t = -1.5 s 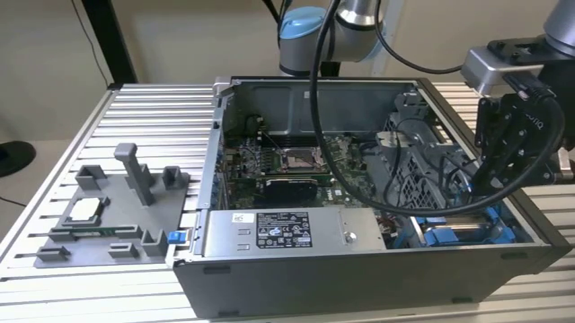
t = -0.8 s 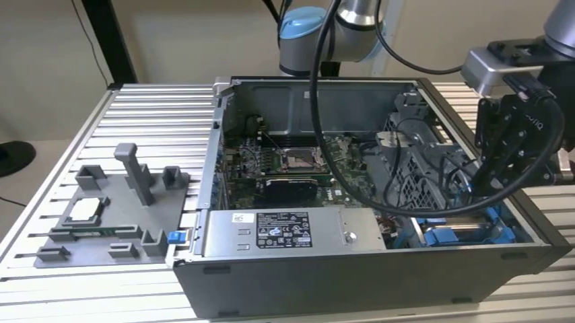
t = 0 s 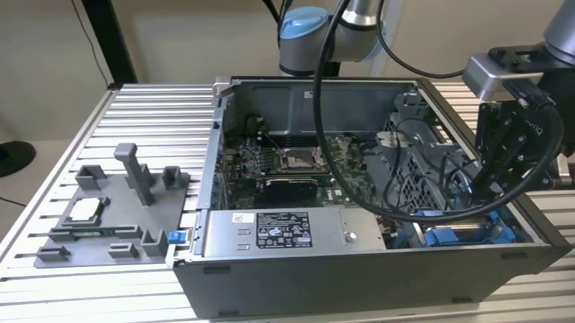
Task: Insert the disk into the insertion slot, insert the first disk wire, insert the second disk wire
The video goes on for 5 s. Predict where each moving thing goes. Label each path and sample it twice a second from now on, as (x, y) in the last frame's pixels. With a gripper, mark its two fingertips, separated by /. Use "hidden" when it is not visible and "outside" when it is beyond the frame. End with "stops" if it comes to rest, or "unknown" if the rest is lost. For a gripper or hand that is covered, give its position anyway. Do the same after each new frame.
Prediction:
gripper: (481, 192)/(481, 192) (479, 195)/(479, 195) (480, 197)/(480, 197) (478, 199)/(478, 199) (476, 199)/(476, 199) (476, 199)/(476, 199) (476, 200)/(476, 200) (476, 202)/(476, 202) stops

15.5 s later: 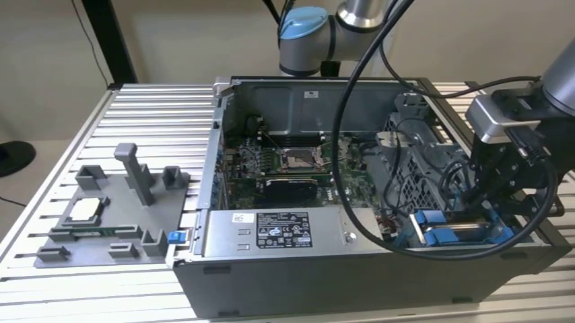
gripper: (473, 205)/(473, 205) (473, 205)/(473, 205) (473, 205)/(473, 205) (474, 206)/(474, 206) (474, 206)/(474, 206) (473, 207)/(473, 207) (472, 209)/(472, 209) (470, 210)/(470, 210) (471, 210)/(471, 210) (478, 200)/(478, 200) (485, 191)/(485, 191)

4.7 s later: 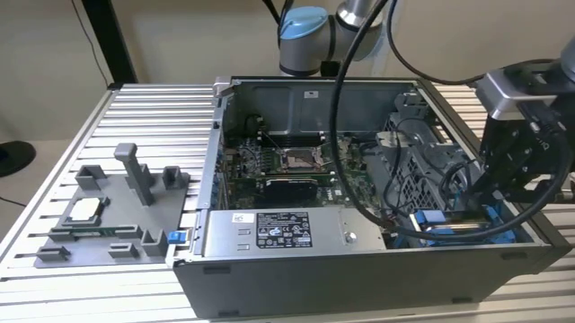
gripper: (482, 195)/(482, 195) (488, 188)/(488, 188) (488, 186)/(488, 186) (495, 182)/(495, 182) (498, 170)/(510, 190) (493, 154)/(526, 207) (494, 158)/(528, 211) (493, 160)/(527, 213) (491, 159)/(525, 212) (490, 159)/(523, 211) (499, 189)/(499, 189)

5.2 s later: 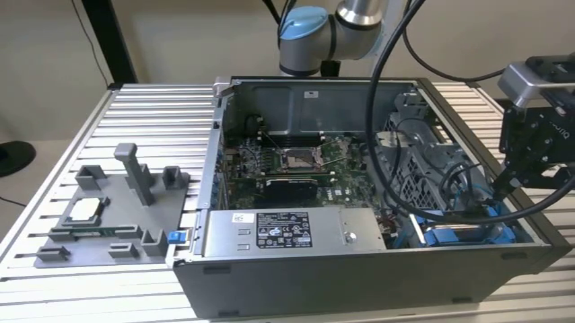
gripper: (500, 188)/(500, 188) (500, 188)/(500, 188) (490, 158)/(524, 210) (492, 160)/(527, 212) (493, 162)/(529, 213) (493, 162)/(528, 213) (491, 160)/(527, 211) (490, 160)/(525, 210) (490, 160)/(525, 210) (500, 190)/(500, 190) (500, 190)/(500, 190)

